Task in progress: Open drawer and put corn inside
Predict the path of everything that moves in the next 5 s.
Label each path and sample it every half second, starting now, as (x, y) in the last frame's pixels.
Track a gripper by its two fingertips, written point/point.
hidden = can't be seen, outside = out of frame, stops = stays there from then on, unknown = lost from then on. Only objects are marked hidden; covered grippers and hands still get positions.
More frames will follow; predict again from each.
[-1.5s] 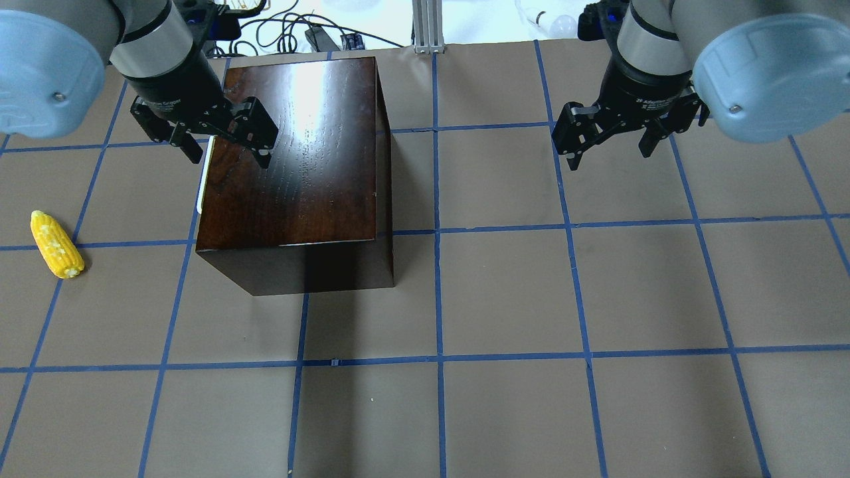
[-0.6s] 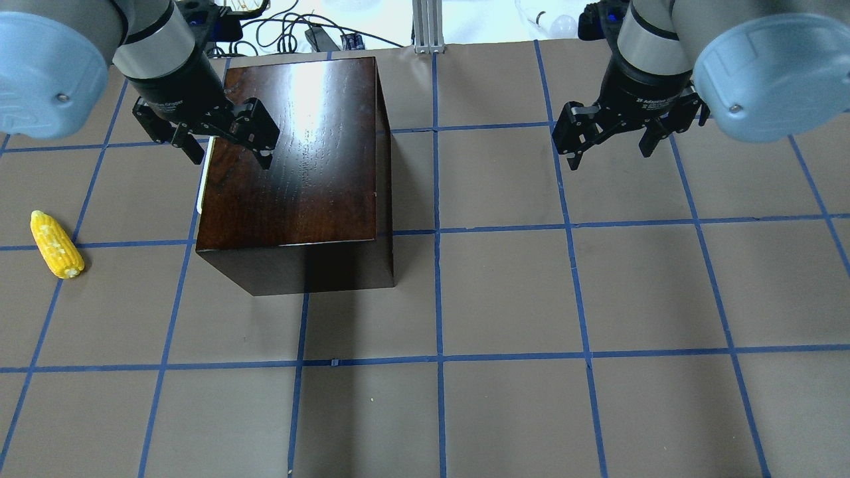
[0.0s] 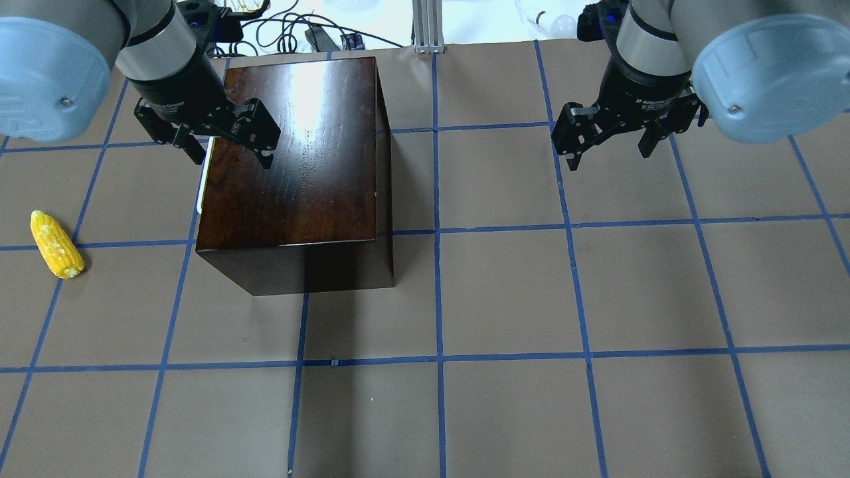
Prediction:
robot's left gripper: (207, 161)/(269, 165) (209, 161)/(271, 164) (173, 152)/(235, 152) (103, 148)/(165, 142) (83, 146)/(139, 146) (109, 152)/(158, 152) (129, 162)/(171, 154) (146, 175)/(186, 166) (160, 176)/(199, 167) (170, 179)/(207, 168) (175, 182)/(212, 172)

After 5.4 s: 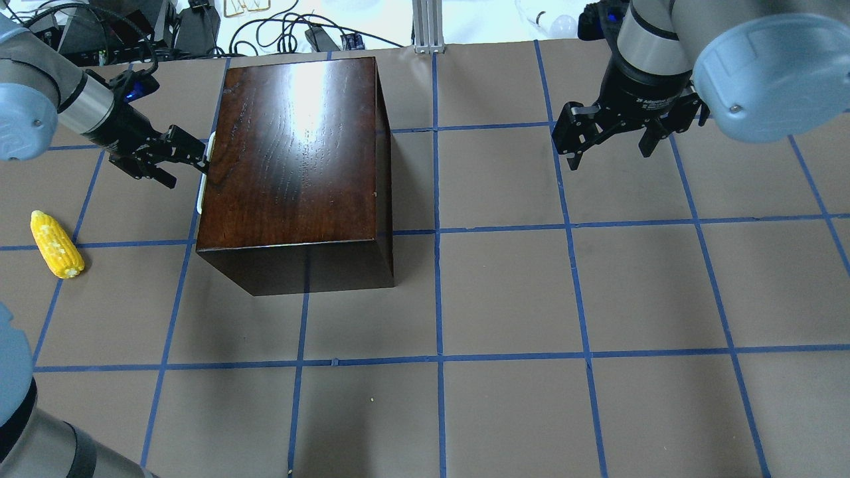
wooden drawer with white handle: (290, 177) (288, 177) (286, 177) (283, 177) (279, 177) (276, 177) (272, 177) (267, 177) (258, 177) (247, 179) (239, 179)
robot's left gripper: (177, 184)/(214, 174) (179, 185)/(214, 175) (176, 179)/(212, 170) (173, 175)/(209, 167) (169, 173)/(204, 167) (167, 172)/(202, 167) (165, 168)/(199, 164) (159, 165)/(193, 163) (153, 168)/(187, 166) (141, 172)/(175, 172) (132, 166)/(166, 166)

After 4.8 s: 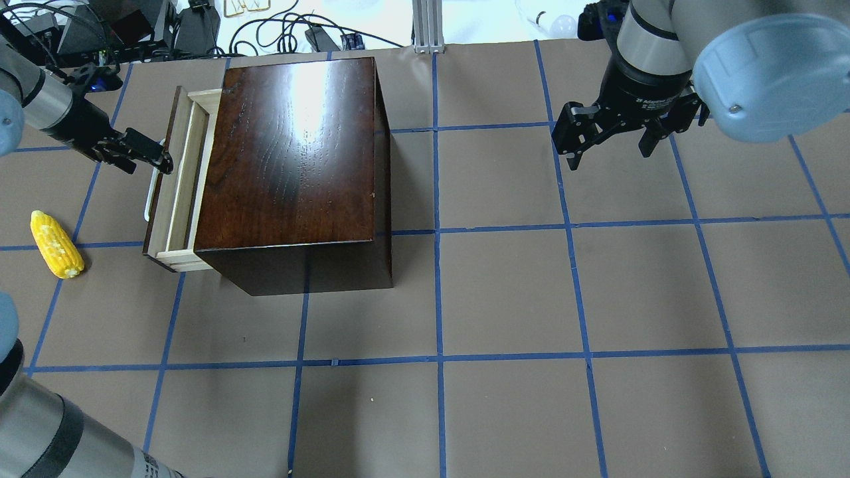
wooden drawer with white handle: (242, 179) (235, 179) (224, 180) (213, 181) (203, 181) stops
robot's left gripper: (136, 170)/(170, 170) (121, 163)/(155, 164) (110, 166)/(142, 168) (103, 162)/(135, 165) (87, 162)/(119, 167) (46, 168)/(83, 166) (22, 191)/(62, 176) (11, 211)/(54, 191) (11, 229)/(57, 211) (27, 238)/(71, 220) (33, 245)/(75, 227)

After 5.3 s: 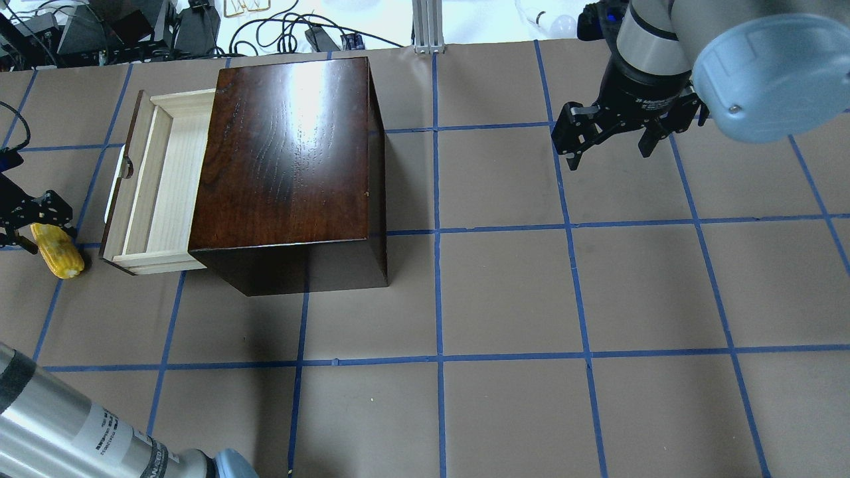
yellow corn cob: (57, 246) (51, 243) (31, 225) (14, 175) (59, 133) (117, 132) (153, 150) (170, 158) (178, 163) (169, 164) (163, 165)
robot's left gripper: (33, 249)/(73, 233) (42, 246)/(61, 238) (21, 225)/(42, 220) outside/(13, 153) (48, 113)/(63, 115) (120, 134)/(134, 137) (158, 153)/(170, 154) (173, 165)/(183, 167) (158, 159)/(189, 163) (133, 125)/(184, 128) (164, 93)/(221, 95)

